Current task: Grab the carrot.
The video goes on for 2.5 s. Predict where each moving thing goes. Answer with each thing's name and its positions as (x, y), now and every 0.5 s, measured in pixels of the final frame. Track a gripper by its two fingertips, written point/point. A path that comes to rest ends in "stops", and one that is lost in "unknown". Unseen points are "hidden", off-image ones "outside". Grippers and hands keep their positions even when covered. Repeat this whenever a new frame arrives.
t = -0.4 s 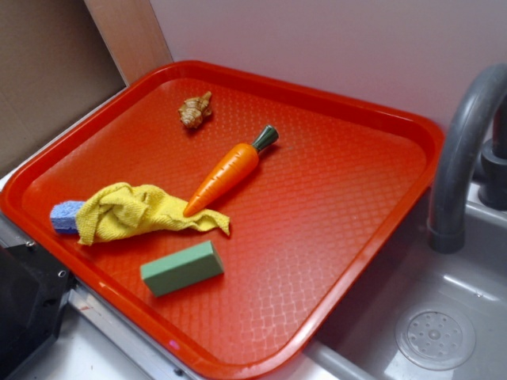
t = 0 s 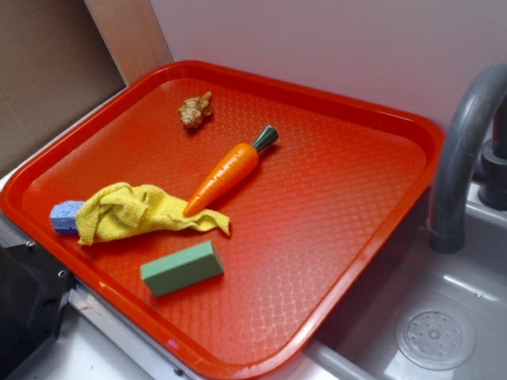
orange toy carrot: (233, 169) (233, 169) (233, 169) (225, 162) (218, 156) (210, 149)
robot's right gripper: outside (42, 19)/(85, 25) (172, 89)/(221, 110) (205, 122)/(250, 150) (228, 147)/(262, 176) (226, 143)/(250, 166)

